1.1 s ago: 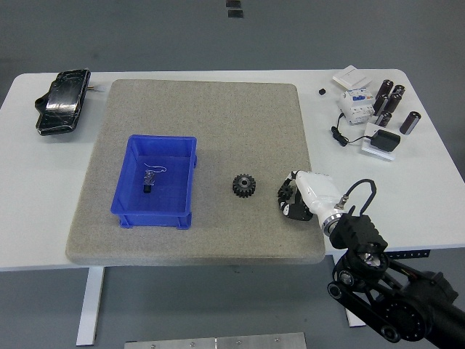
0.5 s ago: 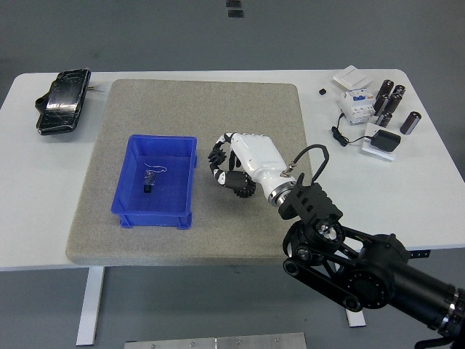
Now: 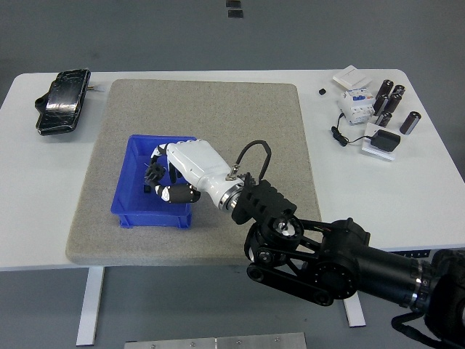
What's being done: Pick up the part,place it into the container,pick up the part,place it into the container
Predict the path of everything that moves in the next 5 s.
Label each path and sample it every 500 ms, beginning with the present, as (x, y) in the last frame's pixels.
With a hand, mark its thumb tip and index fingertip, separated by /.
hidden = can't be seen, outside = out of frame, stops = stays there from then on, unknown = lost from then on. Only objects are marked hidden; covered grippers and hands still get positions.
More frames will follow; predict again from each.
small black gear: (155, 172) (161, 182) (162, 206) (163, 207) (163, 207) (163, 207) (162, 208) stops
large black gear: hidden hidden hidden (244, 185) (244, 185) (244, 185) (244, 186) (239, 177) (198, 167) (158, 177) (148, 189)
white and black robot hand: (155, 187)/(153, 160) (161, 195)/(161, 171) (156, 201)/(156, 157) (219, 162)/(227, 122) (231, 190)/(239, 152) (234, 201)/(242, 168) (235, 199)/(243, 173) (231, 189)/(238, 165) (190, 181)/(196, 152) (157, 194)/(156, 162) (159, 182)/(158, 146)

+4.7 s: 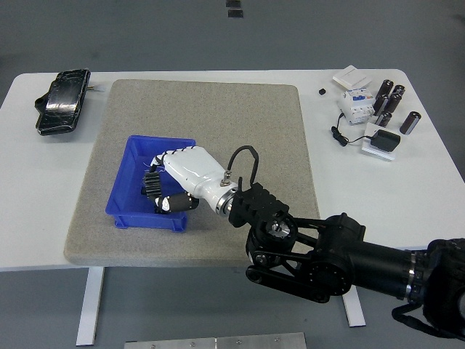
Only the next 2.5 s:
small black gear: (161, 209) (165, 213) (167, 216) stops
large black gear: (153, 185) (145, 192) (139, 198) stops
white and black robot hand: (156, 201)/(152, 169) (161, 169)/(162, 131) (178, 136)/(186, 95) (247, 96)/(262, 66) (295, 87)/(313, 60) (318, 88)/(339, 63)

